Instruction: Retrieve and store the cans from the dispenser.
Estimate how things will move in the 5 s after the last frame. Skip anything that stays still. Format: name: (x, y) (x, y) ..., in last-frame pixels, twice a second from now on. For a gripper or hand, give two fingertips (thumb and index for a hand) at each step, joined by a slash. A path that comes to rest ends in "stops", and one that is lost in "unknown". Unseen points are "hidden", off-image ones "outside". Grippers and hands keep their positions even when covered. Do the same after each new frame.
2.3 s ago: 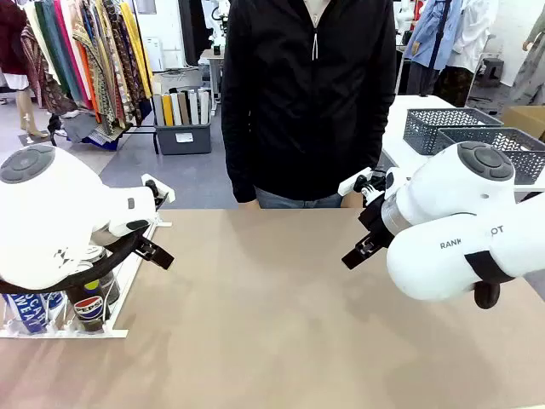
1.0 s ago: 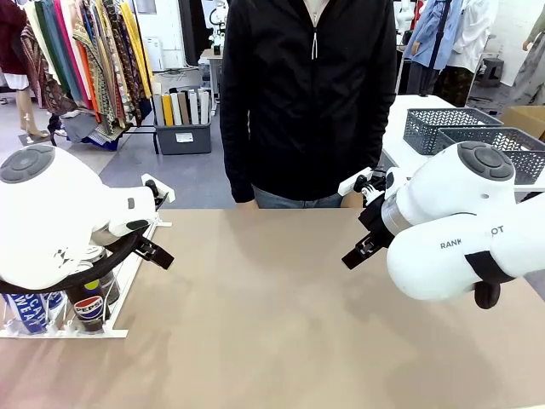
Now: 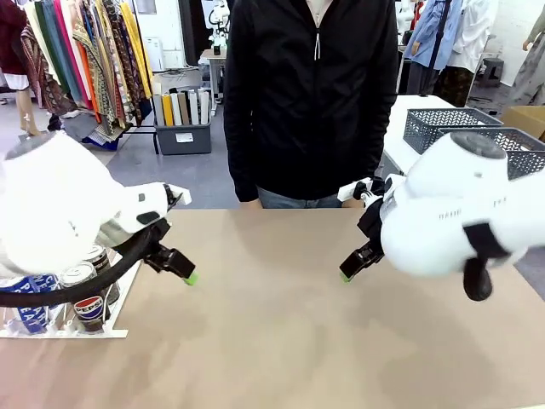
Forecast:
gray perforated plastic basket: (489, 156) (489, 156) (489, 156) (489, 156) (489, 156) (492, 170) (452, 217) (421, 261) stops
hand on the left: (260, 217)/(255, 228) (266, 218)/(261, 228) (297, 225)/(292, 235) (416, 182)/(421, 191) (488, 159)/(486, 166) (453, 164)/(461, 176) (400, 184)/(400, 204) (359, 205)/(353, 231) (341, 190)/(335, 218) (278, 205)/(273, 223) (239, 217)/(234, 228)
hand on the right: (344, 210)/(348, 222) (349, 207)/(353, 218) (365, 204)/(372, 209) (417, 152)/(430, 145) (442, 127)/(445, 132) (444, 139)/(449, 135) (431, 173)/(443, 170) (422, 205)/(440, 205) (421, 194)/(429, 194) (366, 203)/(372, 210) (334, 209)/(338, 220)
robot's left gripper: (188, 279)/(160, 265) (143, 217)/(126, 234) outside outside outside outside (52, 235)/(6, 237) (72, 258)/(26, 258) (84, 273)/(37, 274) (99, 281)/(51, 285) (103, 286)/(56, 291)
robot's right gripper: (376, 260)/(348, 277) (407, 251)/(385, 230) outside outside outside stops

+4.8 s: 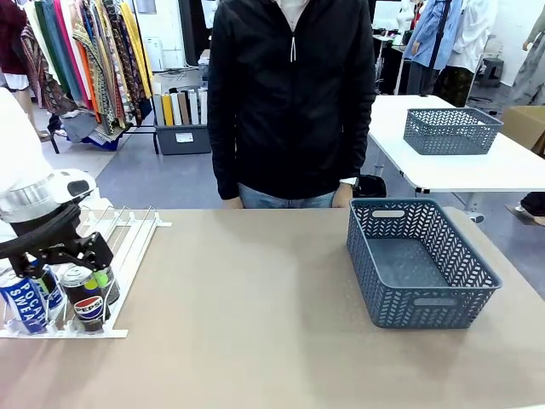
black Pepsi can: (85, 297) (85, 297) (85, 297) (85, 297) (60, 239) (54, 195) (124, 207) (194, 219) (251, 231) (256, 244) (261, 258)
black Pepsi can: (98, 274) (98, 274) (98, 274) (98, 274) (91, 287) (86, 297) stops
hand on the left: (241, 215)/(237, 226) (235, 220)/(231, 230) (238, 217)/(233, 228) (236, 216)/(232, 227) (250, 217)/(245, 228) (261, 218)/(255, 228) outside outside outside outside outside
hand on the right: (334, 208)/(338, 219) (335, 210)/(339, 221) (336, 208)/(340, 219) (329, 207)/(334, 218) (346, 207)/(350, 218) (360, 206)/(364, 217) stops
robot's left gripper: (102, 285)/(54, 289) (103, 287)/(56, 292) (100, 289)/(66, 291) (99, 289)/(67, 291) (83, 261)/(49, 261) (51, 176)/(11, 176) (56, 183)/(16, 183) (124, 192)/(91, 191) (282, 236)/(257, 230) (278, 263)/(255, 254) (279, 264)/(253, 254)

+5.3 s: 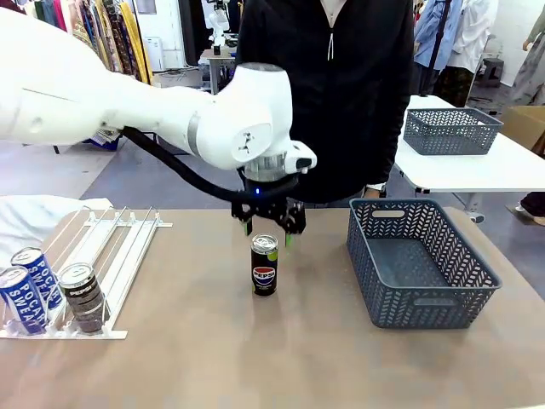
black Pepsi can: (264, 266) (274, 260) (284, 255) (318, 248) (389, 238) (403, 236) stops
hand on the left: outside outside outside (330, 228)/(322, 252) (397, 220)/(404, 241) (396, 201)/(399, 218) (292, 201)/(286, 208) (236, 215)/(232, 226) (231, 218)/(227, 228) (238, 216)/(234, 227) (256, 218)/(251, 229)
hand on the right: (363, 208)/(367, 218) (364, 206)/(368, 216) (365, 203)/(370, 214) (367, 202)/(371, 213) (368, 200)/(372, 212) (366, 202)/(370, 212) (344, 207)/(348, 218) (331, 209)/(336, 220) (333, 212)/(338, 222) (340, 209)/(344, 220) (356, 210)/(360, 221)
robot's left gripper: (287, 248)/(251, 236) (240, 179)/(197, 178) (53, 130)/(36, 169) outside outside outside outside (68, 215)/(31, 230) (88, 246)/(44, 249) (93, 250)/(47, 254) (105, 272)/(60, 275)

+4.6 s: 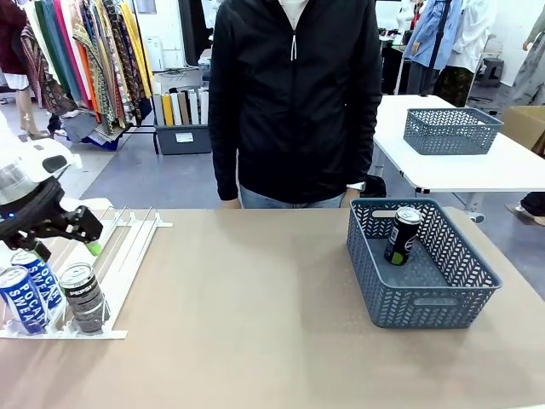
black Pepsi can: (84, 298) (84, 298) (84, 298) (84, 298) (84, 298) (81, 294) (47, 256) (31, 242) (47, 249) (123, 261) (198, 272)
hand on the left: (239, 216)/(235, 227) (260, 219)/(255, 229) (296, 220)/(291, 230) (289, 215)/(284, 227) (278, 215)/(273, 226) (264, 220)/(259, 230) outside outside outside outside outside
hand on the right: (341, 209)/(346, 220) (359, 210)/(364, 221) (386, 216)/(390, 227) outside outside outside outside outside (347, 215)/(351, 225) (352, 216)/(356, 226) (358, 217)/(362, 227)
robot's left gripper: (96, 252)/(50, 257) (107, 276)/(62, 280) (104, 292)/(58, 294) (106, 288)/(61, 291) (101, 290)/(71, 291) (100, 289)/(70, 290) (61, 243)/(25, 245) (39, 225)/(1, 228) (54, 235)/(17, 238) (229, 246)/(198, 245) (270, 270)/(244, 264)

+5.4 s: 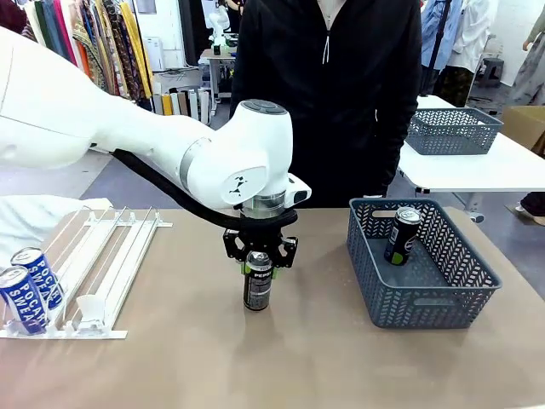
black Pepsi can: (258, 281) (258, 280) (257, 278) (266, 271) (278, 262) (330, 241) (377, 231) (375, 238) stops
hand on the left: outside outside outside outside (295, 233)/(280, 260) (343, 219)/(336, 241) (389, 210)/(390, 227) (343, 204)/(343, 216) (276, 198)/(273, 209) (249, 206)/(244, 216) (270, 199)/(265, 207)
hand on the right: (362, 217)/(366, 228) outside outside outside (359, 208)/(363, 219) (363, 209)/(367, 219) (366, 210)/(370, 220) (353, 210)/(357, 221) (336, 210)/(340, 222) (331, 208)/(336, 218) (342, 202)/(349, 209)
robot's left gripper: (273, 277)/(247, 271) (275, 270)/(245, 265) (274, 233)/(230, 231) (135, 169)/(99, 186) outside outside outside outside outside outside (6, 262)/outside

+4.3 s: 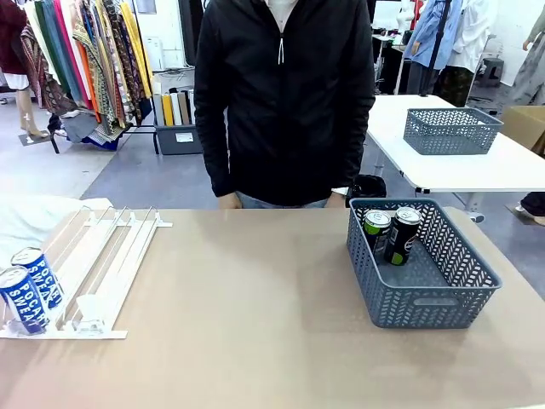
gray perforated plastic basket: (421, 262) (421, 262) (421, 262) (421, 262) (426, 254) (453, 228) (492, 180) (495, 163) (492, 156) stops
black Pepsi can: (403, 236) (403, 236) (403, 236) (403, 236) (406, 229) (425, 205) (466, 172) (473, 161) (473, 155) stops
black Pepsi can: (375, 239) (375, 239) (375, 239) (375, 239) (380, 232) (406, 210) (467, 179) (482, 167) (486, 160) stops
blue Pocari Sweat can: (24, 300) (24, 300) (24, 300) (24, 300) (24, 300) (23, 300) (21, 299) (11, 271) (1, 240) (1, 234) (90, 240)
blue Pocari Sweat can: (39, 279) (39, 279) (39, 279) (39, 279) (39, 279) (39, 279) (39, 279) (33, 290) (27, 301) stops
hand on the left: (240, 210)/(236, 220) (261, 202)/(257, 211) (283, 194)/(278, 202) (327, 193)/(318, 212) (366, 193)/(358, 221) (388, 183)/(394, 205) (460, 166)/(467, 180) (479, 162)/(481, 173) (459, 168)/(455, 177) (329, 202)/(325, 211) (243, 214)/(238, 225)
hand on the right: (327, 210)/(331, 222) (338, 204)/(344, 212) (349, 198)/(356, 203) (393, 196)/(409, 207) (432, 192)/(455, 205) (436, 176)/(455, 176) (444, 146)/(457, 141) (444, 136)/(452, 134) (431, 142)/(435, 144) (366, 190)/(373, 197) (329, 207)/(334, 217)
robot's left gripper: outside outside (24, 269)/outside (36, 280)/outside (40, 289)/outside (35, 291)/outside (31, 293)/(2, 294) (27, 278)/outside outside outside (85, 224)/(55, 220)

